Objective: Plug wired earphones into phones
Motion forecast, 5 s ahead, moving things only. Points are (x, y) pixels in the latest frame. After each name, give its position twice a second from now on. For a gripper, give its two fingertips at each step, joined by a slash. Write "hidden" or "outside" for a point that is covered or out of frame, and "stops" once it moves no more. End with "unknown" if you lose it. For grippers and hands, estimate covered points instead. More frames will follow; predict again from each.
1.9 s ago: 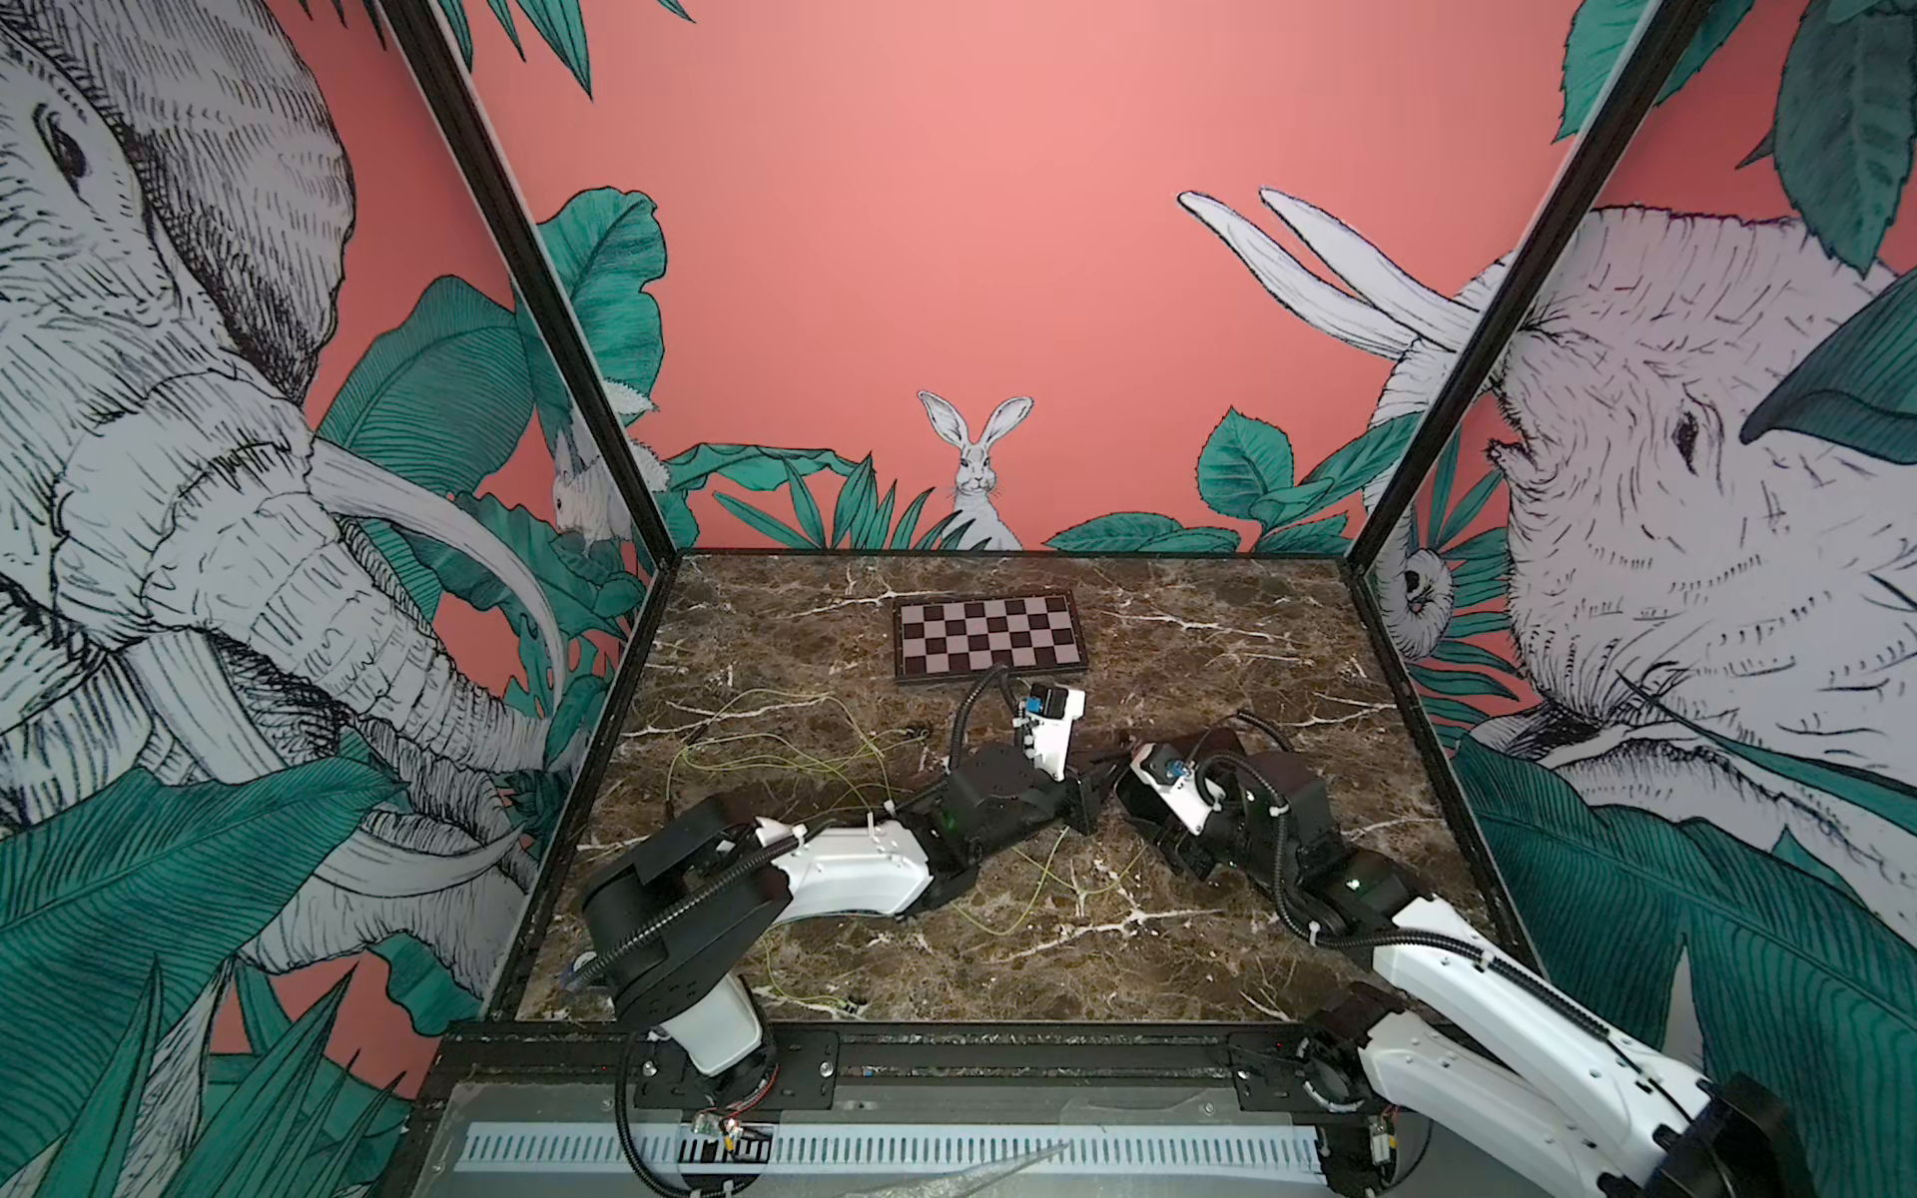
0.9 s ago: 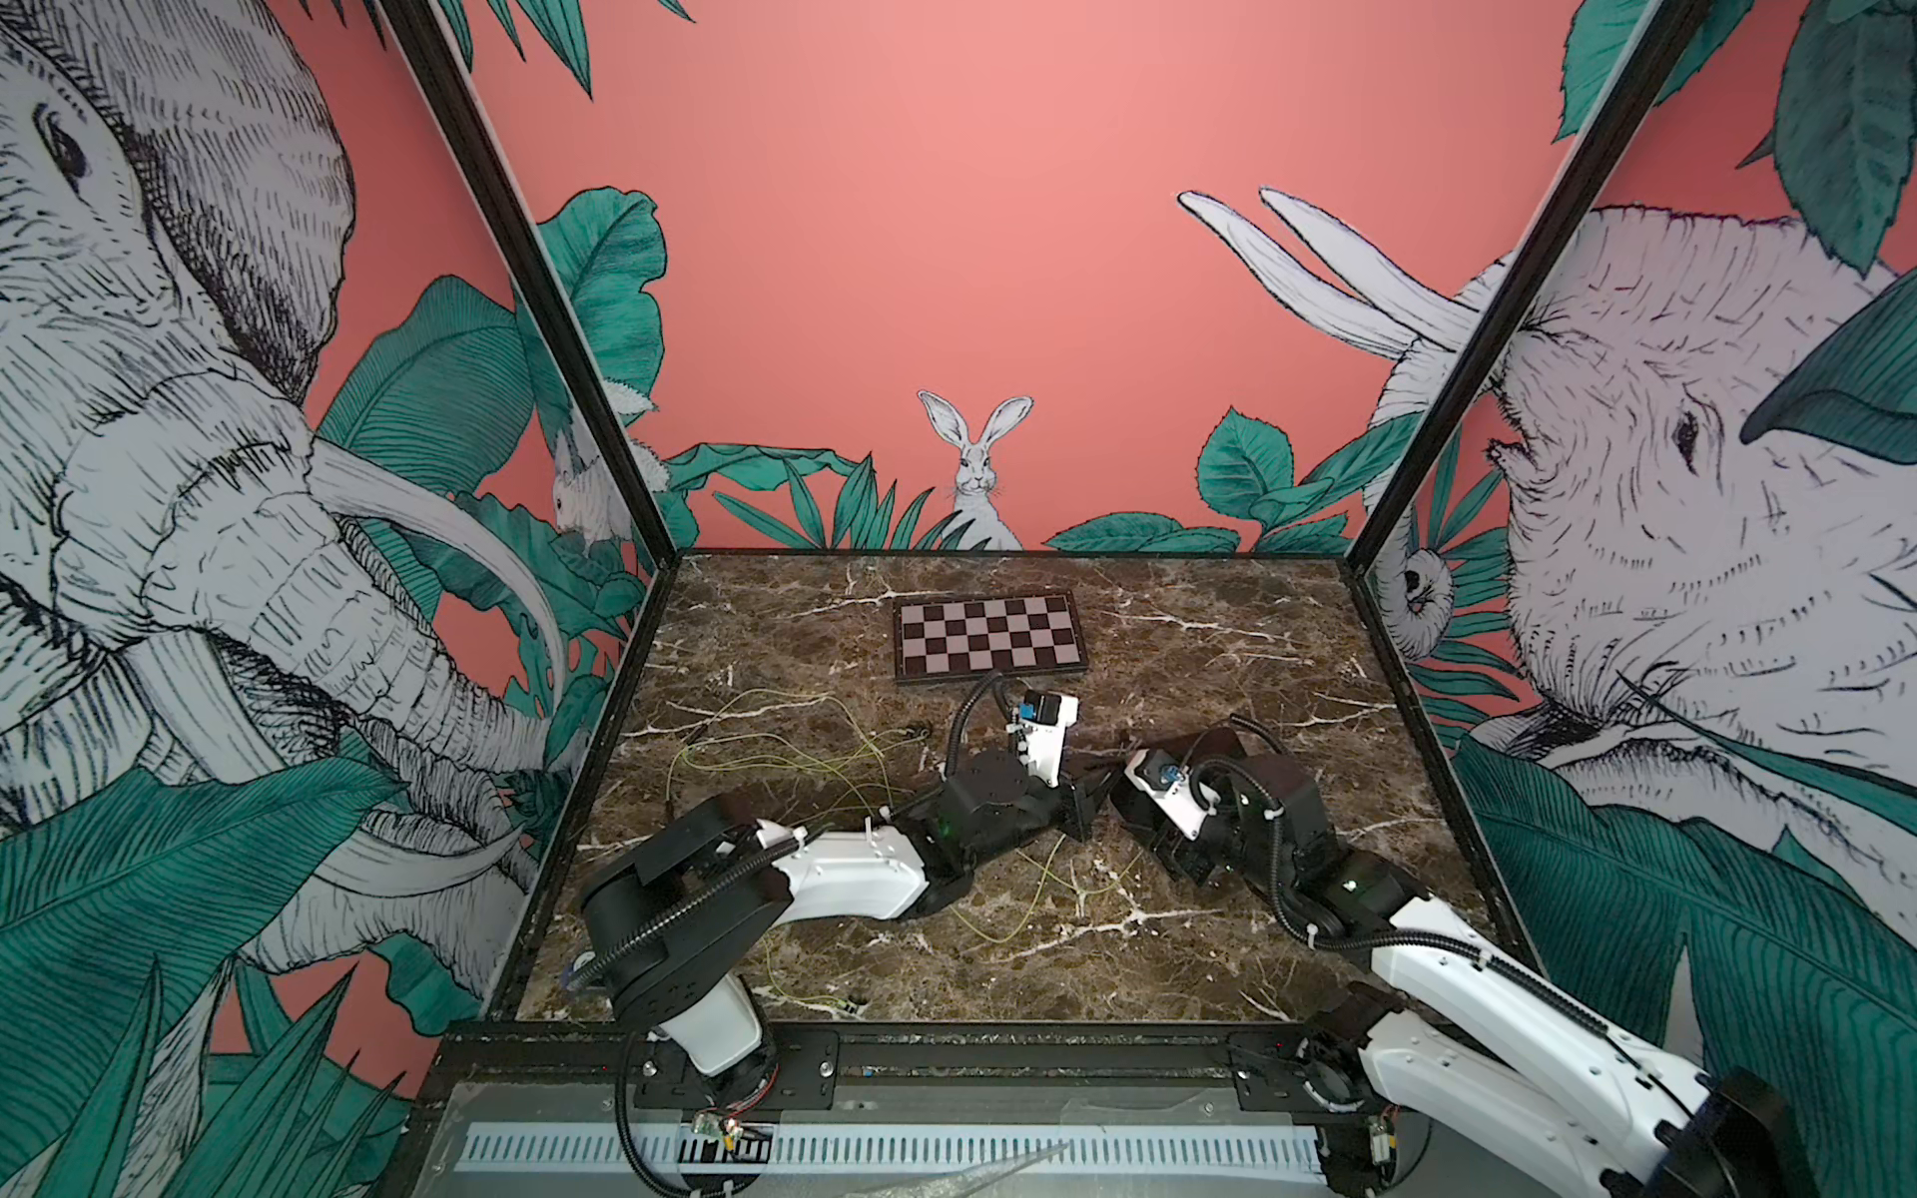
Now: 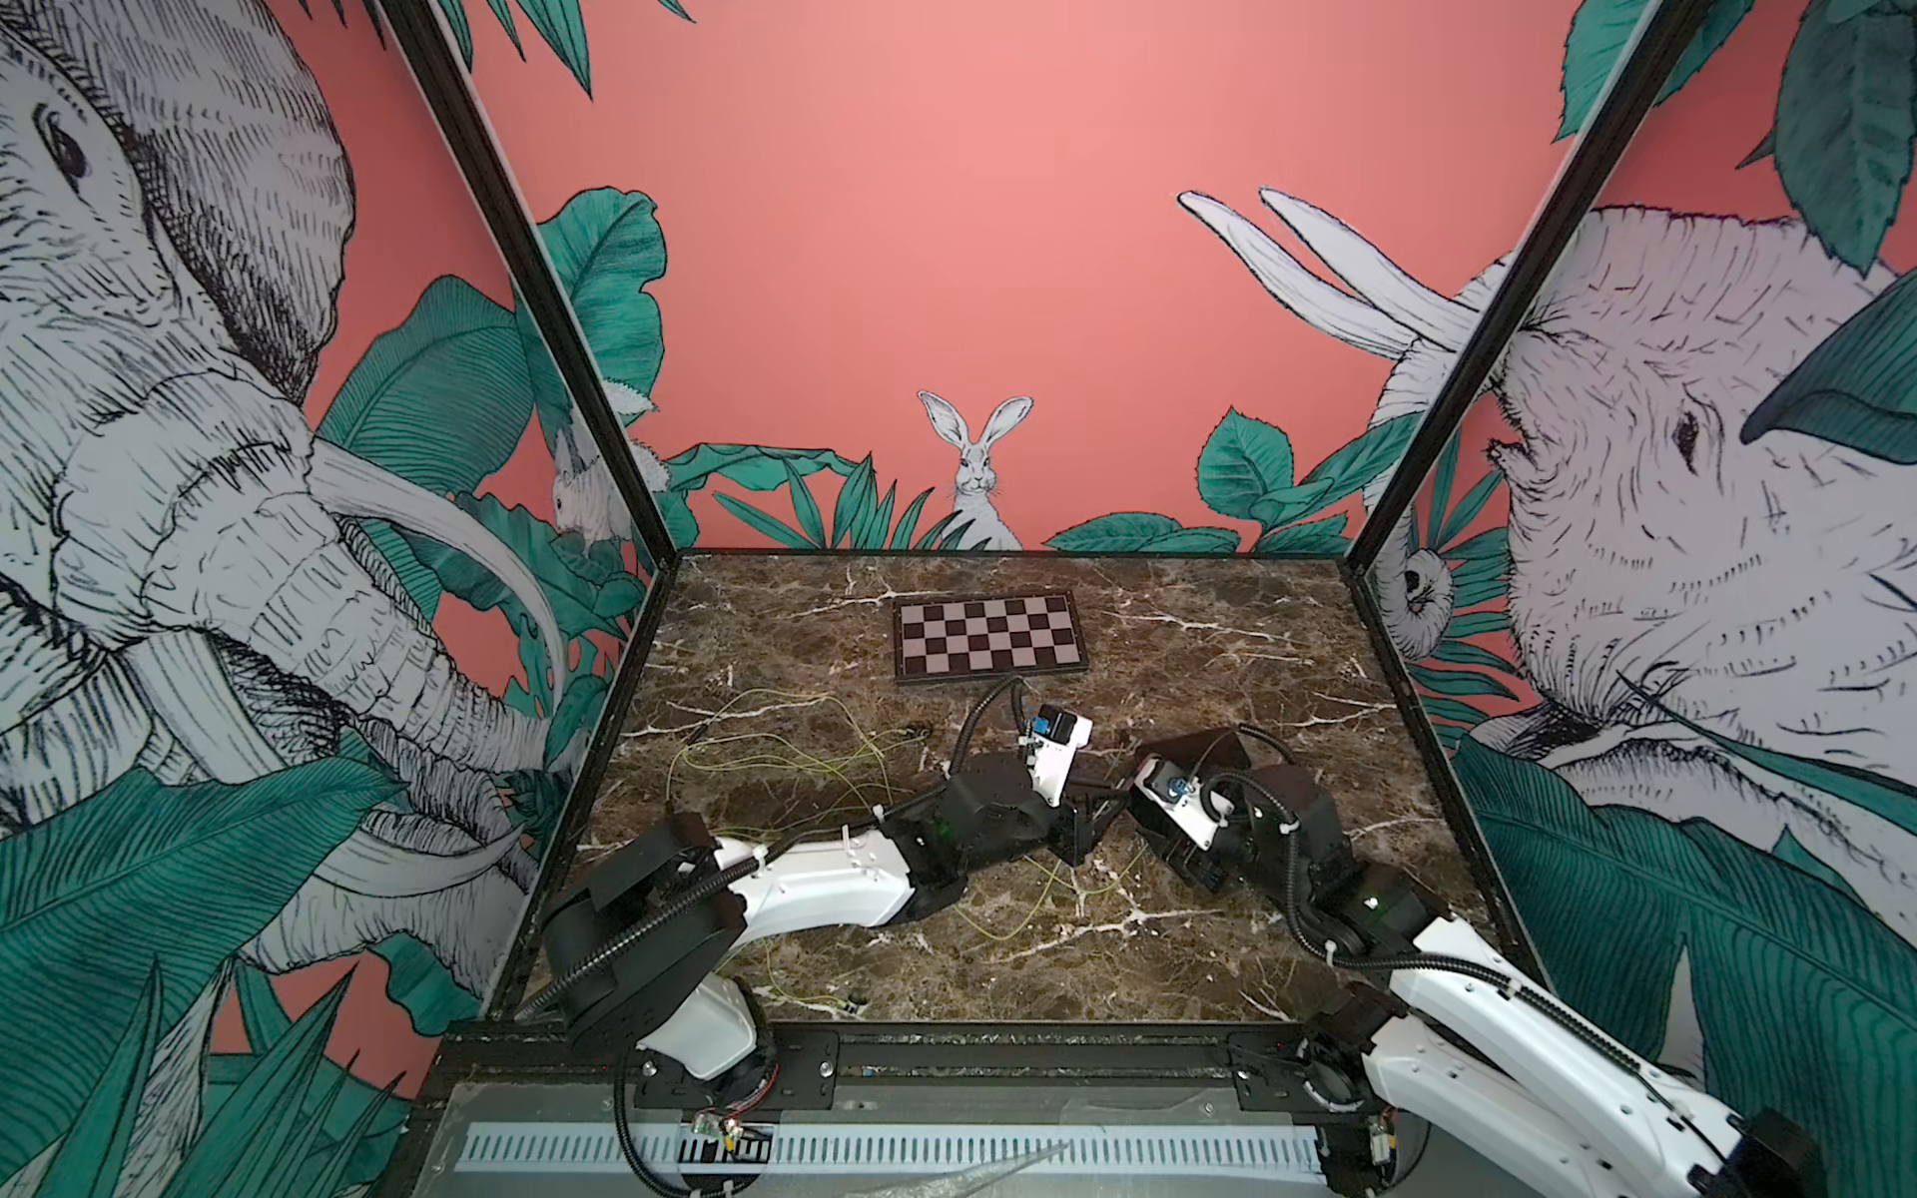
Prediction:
left gripper: (1123, 791)/(1120, 806) (1117, 782)/(1108, 803) (1069, 752)/(1057, 779) (1031, 757)/(1019, 780) (1025, 772)/(1013, 793) (1027, 778)/(1015, 799) (1089, 787)/(1071, 811) (1155, 816)/(1134, 851) (1170, 829)/(1147, 862) (1177, 830)/(1153, 863) (1180, 844)/(1161, 870)
right gripper: (1132, 791)/(1126, 809) (1138, 803)/(1132, 821) (1171, 872)/(1165, 893) (1203, 907)/(1194, 925) (1210, 913)/(1201, 934) (1207, 911)/(1198, 932) (1227, 832)/(1232, 859) (1248, 779)/(1248, 823) (1274, 798)/(1260, 846) (1276, 825)/(1261, 864) (1283, 836)/(1268, 873)

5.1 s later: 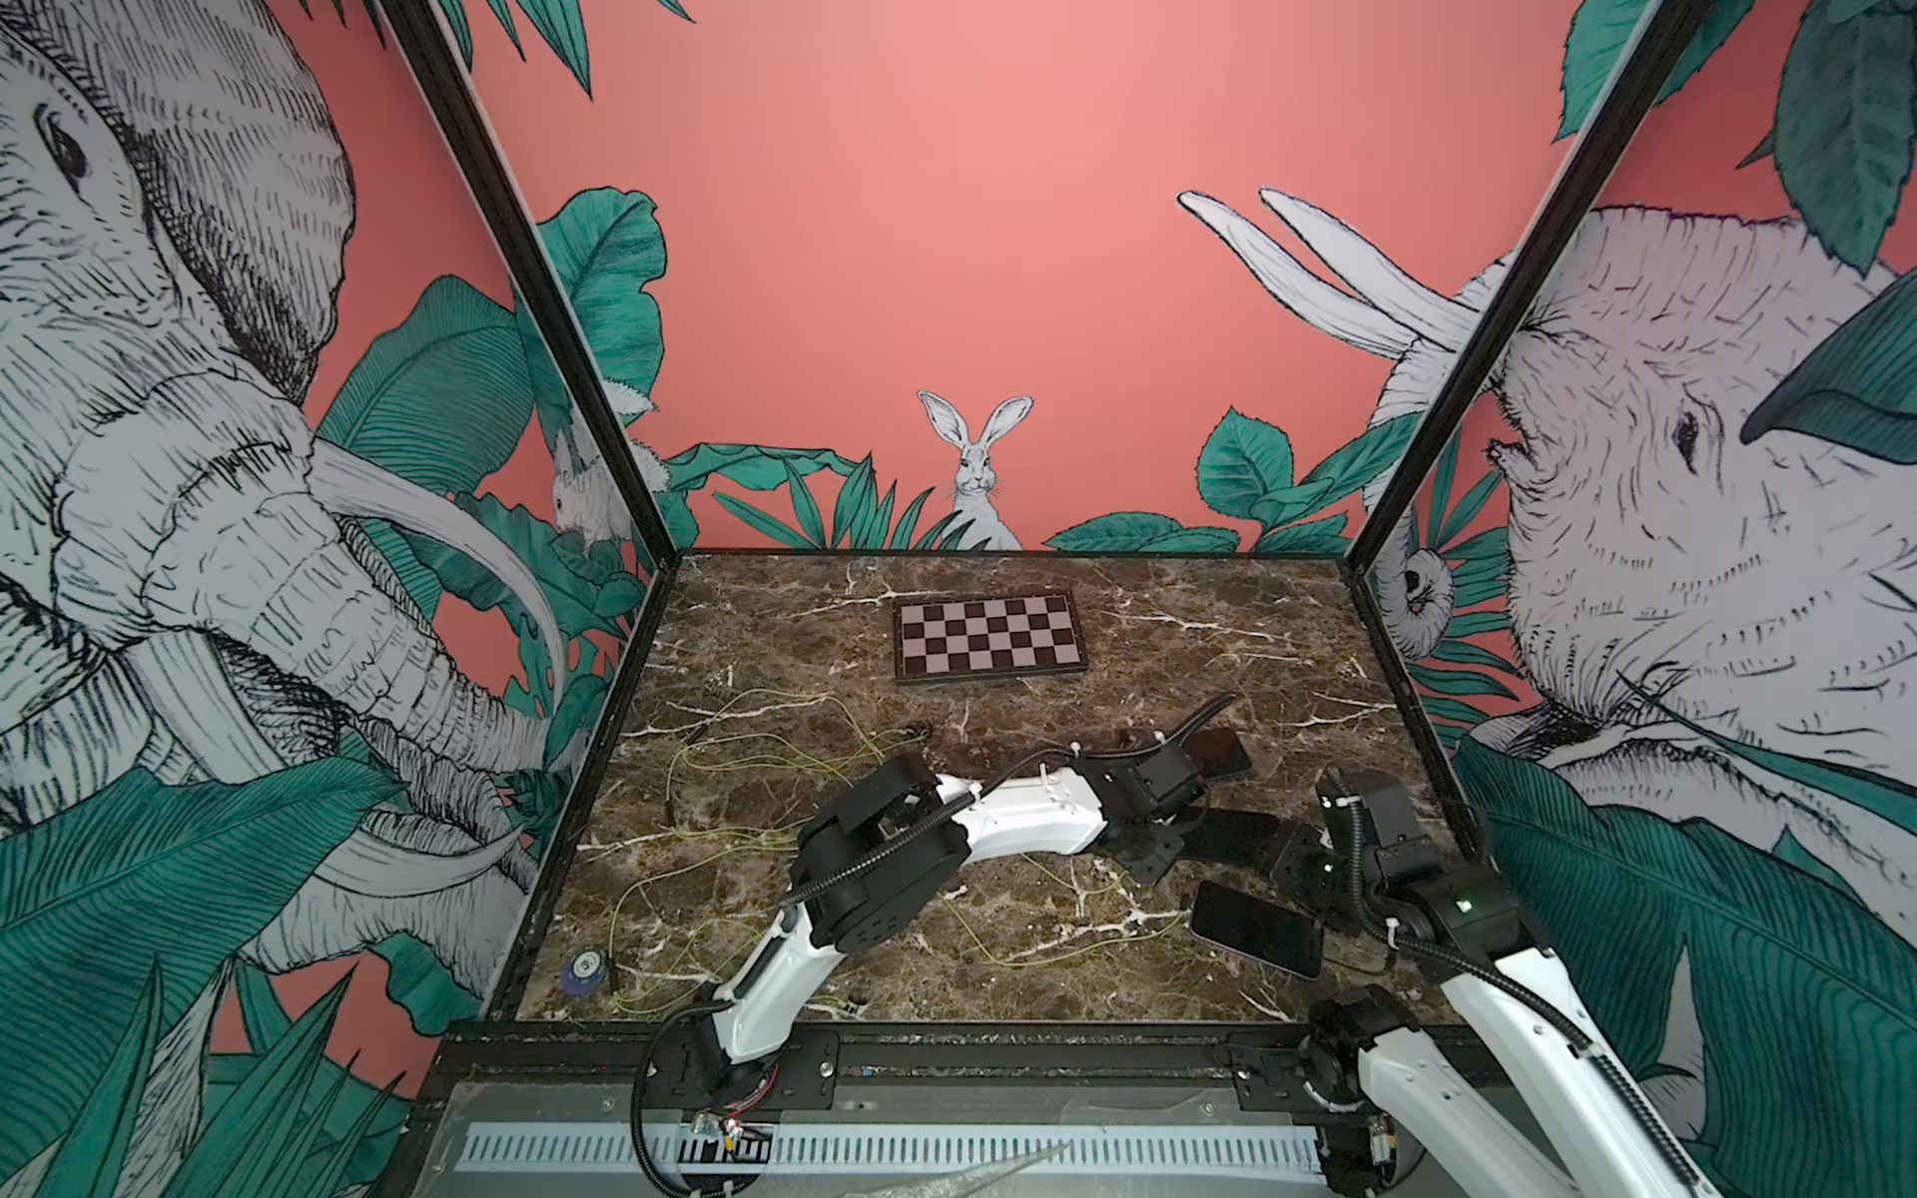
left gripper: (1180, 848)/(1162, 872) (1180, 851)/(1162, 875) (1153, 854)/(1138, 875) (1153, 826)/(1138, 847) (1153, 802)/(1138, 823) (1153, 800)/(1138, 821) (1152, 797)/(1138, 817) (1142, 775)/(1134, 793) (1146, 769)/(1142, 802) (1131, 757)/(1125, 771) (1131, 750)/(1128, 764)
right gripper: (1285, 839)/(1270, 875) (1288, 848)/(1273, 878) (1279, 836)/(1267, 869) (1239, 799)/(1232, 824) (1201, 766)/(1198, 784) (1183, 757)/(1180, 775) (1182, 751)/(1179, 770) (1174, 750)/(1169, 771) (1154, 756)/(1154, 774) (1139, 747)/(1141, 764) (1134, 747)/(1137, 762)

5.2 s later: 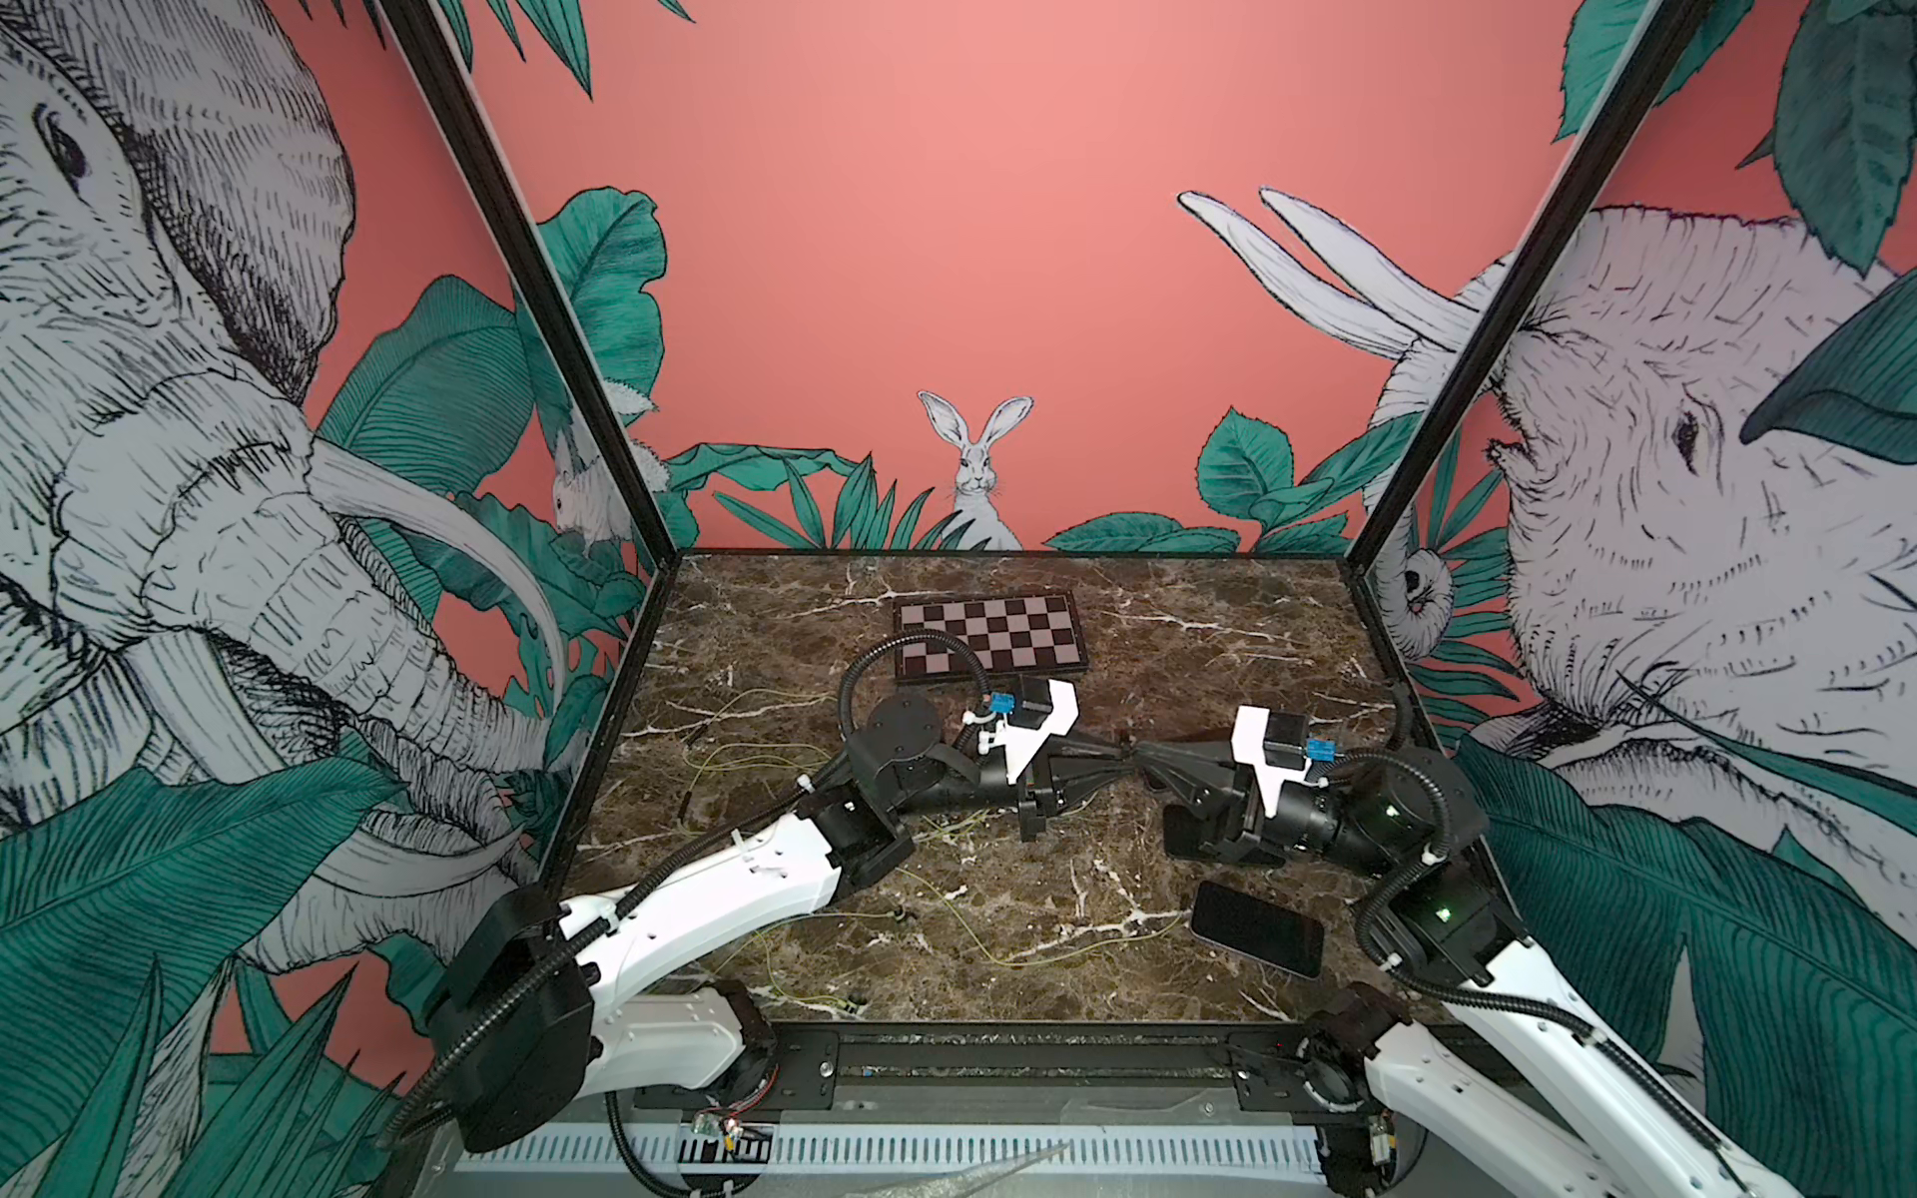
left gripper: (1132, 752)/(1129, 764) (1129, 752)/(1126, 764) (1129, 752)/(1126, 764) (1124, 749)/(1120, 761) (1095, 740)/(1088, 755) (1057, 757)/(1047, 774) (1024, 775)/(1012, 794) (1007, 782)/(995, 804) stops
right gripper: (1135, 749)/(1138, 764) (1130, 746)/(1133, 761) (1132, 746)/(1135, 761) (1136, 749)/(1139, 764) (1155, 769)/(1164, 785) (1182, 808)/(1201, 830) (1190, 818)/(1220, 840) stops

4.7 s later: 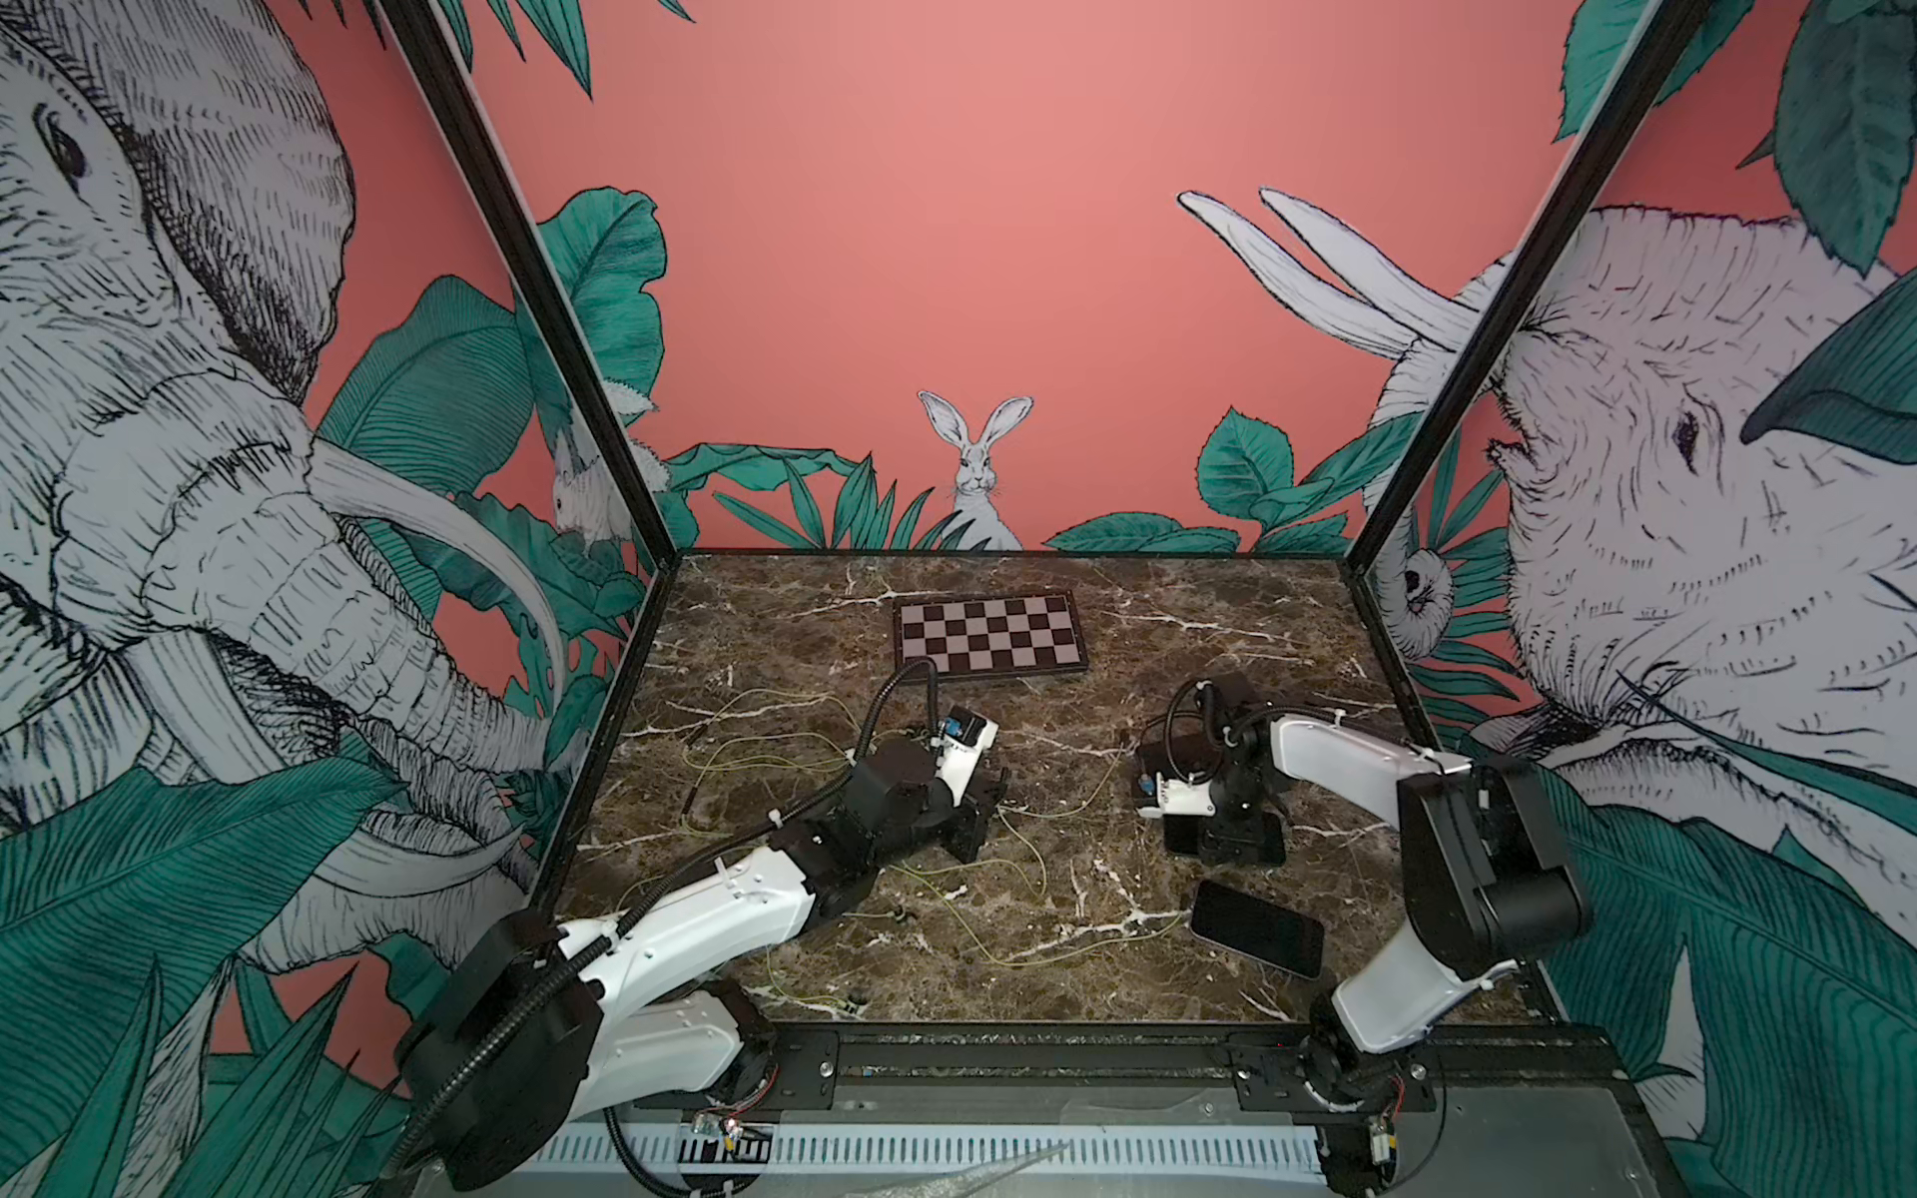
left gripper: (1003, 788)/(991, 809) (1003, 788)/(991, 809) (1021, 779)/(1009, 800) (1089, 789)/(1077, 807) (1109, 788)/(1097, 806) stops
right gripper: (1189, 818)/(1225, 839) (1195, 824)/(1231, 845) (1186, 821)/(1210, 848) (1154, 803)/(1158, 825) (1135, 795)/(1135, 816) stops

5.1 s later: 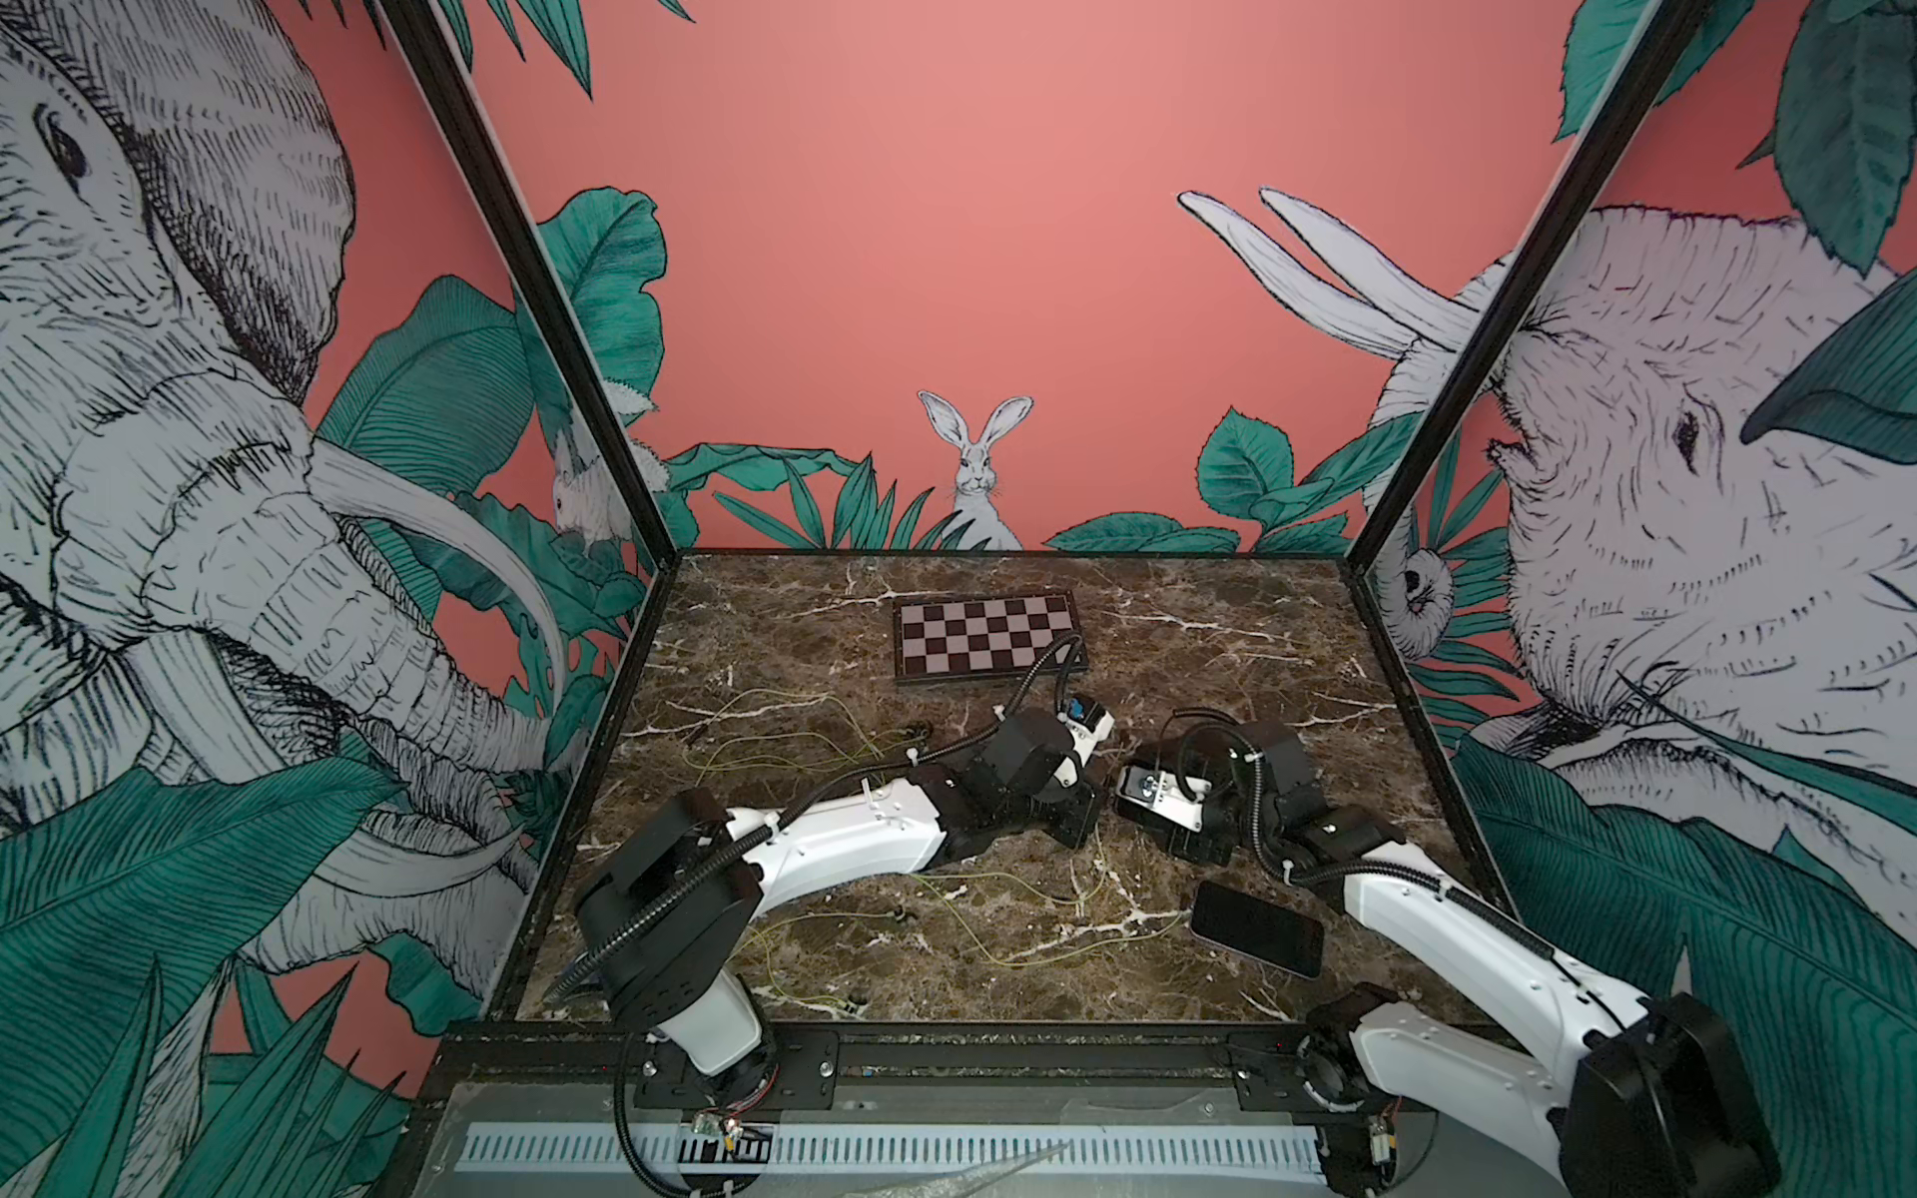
left gripper: (1105, 791)/(1090, 812) (1102, 794)/(1090, 815) (1102, 794)/(1090, 815) (1099, 797)/(1087, 818) (1101, 803)/(1089, 822) (1106, 813)/(1093, 831) (1113, 823)/(1097, 840) (1100, 819)/(1085, 835) (1064, 798)/(1049, 818) (1034, 788)/(1019, 809) (1020, 798)/(1005, 818)
right gripper: (1120, 800)/(1123, 821) (1120, 803)/(1123, 824) (1120, 803)/(1123, 824) (1120, 803)/(1123, 824) (1125, 809)/(1128, 830) (1134, 822)/(1139, 843) (1144, 835)/(1153, 856) (1155, 835)/(1167, 858) (1173, 826)/(1193, 853) (1199, 825)/(1226, 854) (1224, 829)/(1251, 857)

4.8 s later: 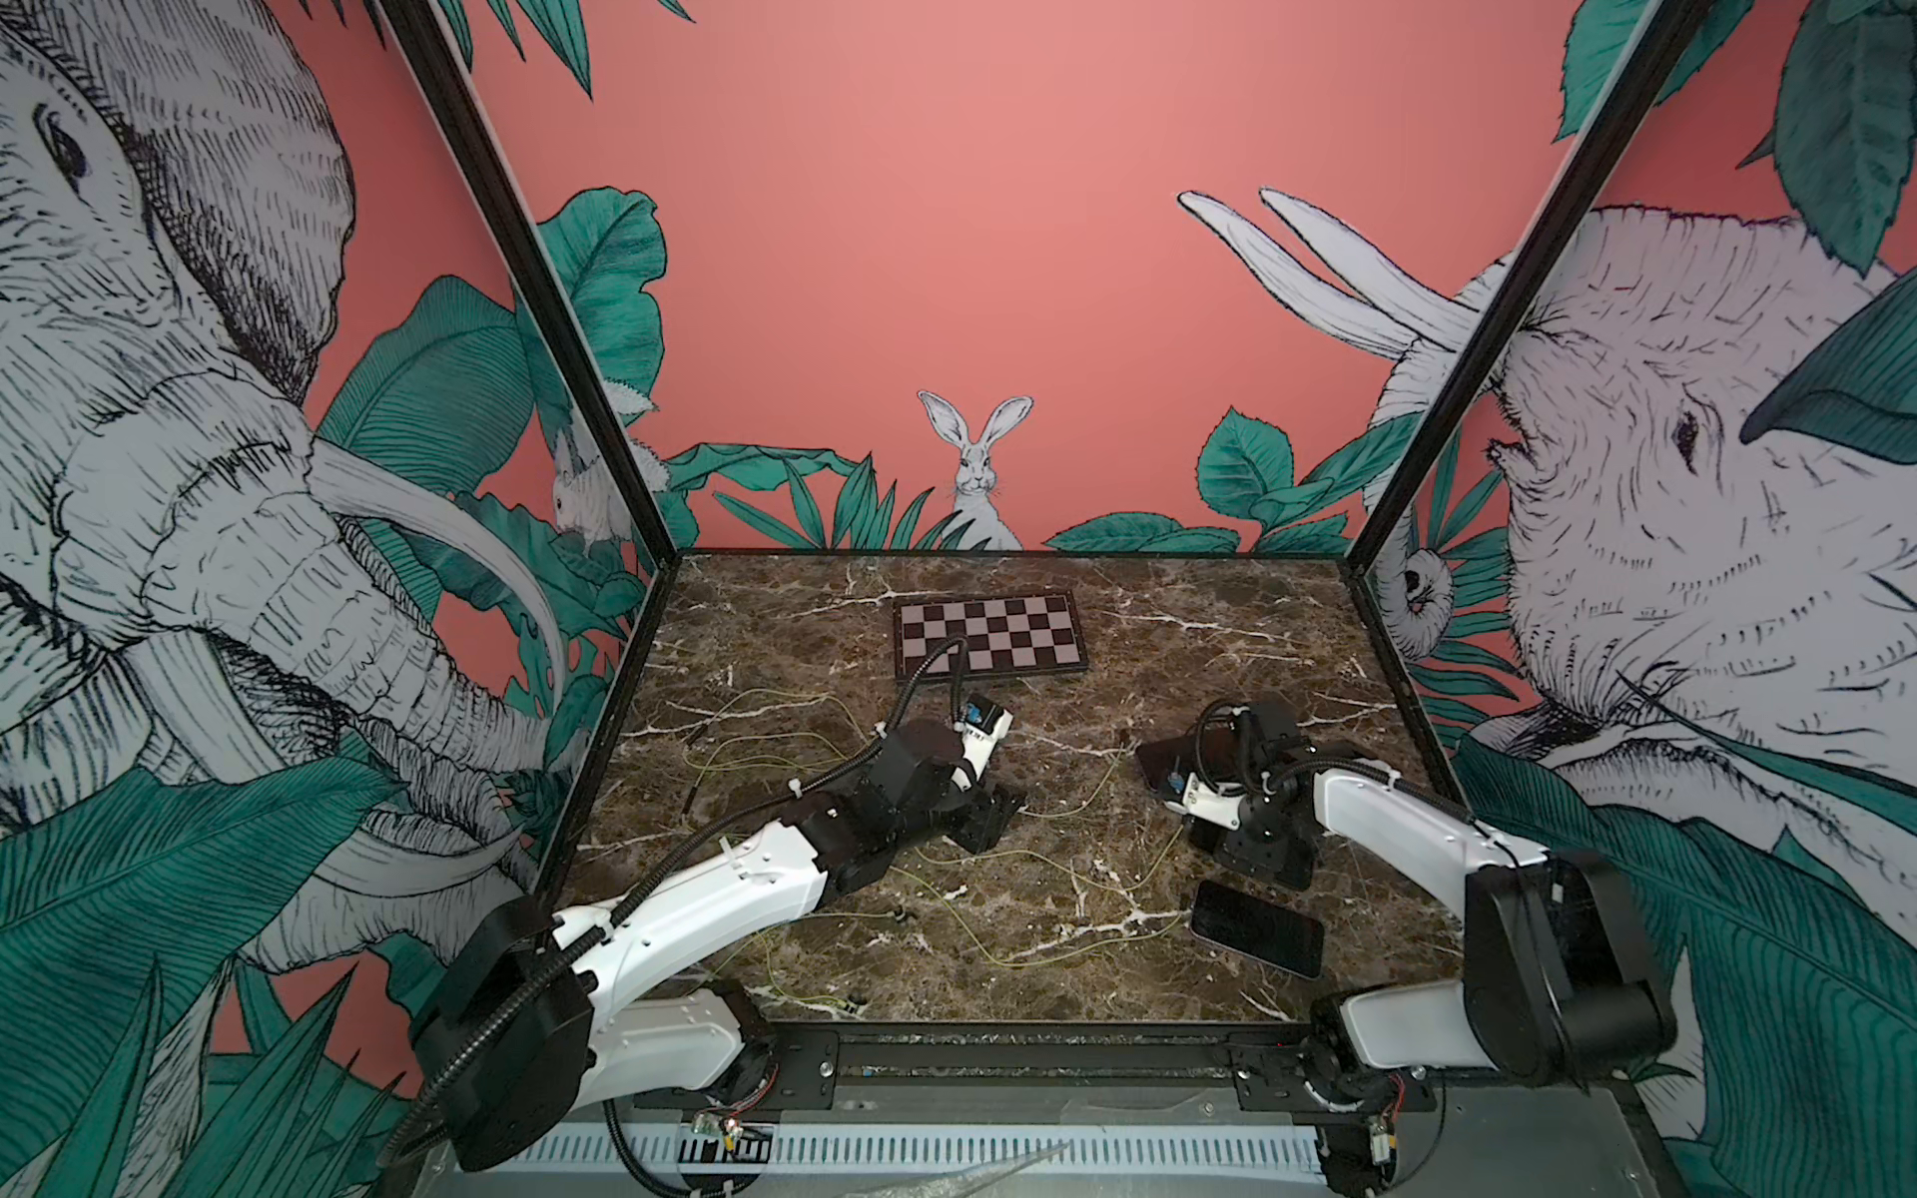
left gripper: (1021, 797)/(1006, 818) (1018, 800)/(1003, 818) (1014, 785)/(996, 820) (1100, 765)/(1082, 799) (1146, 758)/(1125, 788) (1143, 760)/(1124, 788) (1119, 766)/(1103, 790) (1078, 767)/(1063, 788) (1051, 788)/(1033, 809) stops
right gripper: (1222, 833)/(1249, 860) (1228, 824)/(1255, 854) (1223, 731)/(1231, 768) (1243, 735)/(1239, 779) (1260, 761)/(1250, 806) (1253, 770)/(1243, 813) (1242, 770)/(1236, 809) (1192, 749)/(1195, 773) (1099, 719)/(1102, 740) (1087, 716)/(1093, 734) (1079, 712)/(1085, 729)

